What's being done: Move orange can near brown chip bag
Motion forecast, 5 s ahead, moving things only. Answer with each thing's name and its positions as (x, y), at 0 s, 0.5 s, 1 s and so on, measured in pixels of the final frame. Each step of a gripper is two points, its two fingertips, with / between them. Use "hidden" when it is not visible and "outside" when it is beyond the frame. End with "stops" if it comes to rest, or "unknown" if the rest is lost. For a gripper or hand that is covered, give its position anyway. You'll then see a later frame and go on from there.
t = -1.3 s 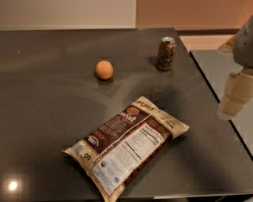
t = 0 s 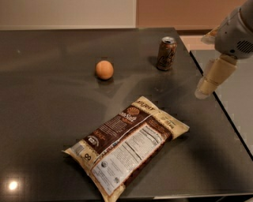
orange soda can: (166, 54) (166, 54) (166, 54) (166, 54) (166, 54) (166, 54) (166, 54) (167, 53) (168, 53) (170, 57) (172, 67)
robot gripper: (200, 95)/(202, 40) (181, 84)/(191, 35) (170, 75)/(183, 35) (164, 69)/(178, 36) (162, 66)/(175, 37) (159, 63)/(172, 38) (158, 59)/(170, 40) (162, 54)/(168, 43) (164, 53)/(170, 44) (167, 58)/(172, 48) (169, 68)/(175, 57)

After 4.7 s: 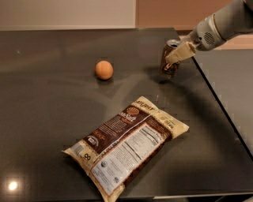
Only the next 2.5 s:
orange soda can: (171, 59) (173, 71) (174, 83) (172, 90) stops
robot gripper: (168, 60)/(173, 49) (170, 73)/(175, 61) (173, 85)/(177, 72) (171, 94)/(175, 80) (173, 102)/(177, 73) (176, 109)/(180, 64)

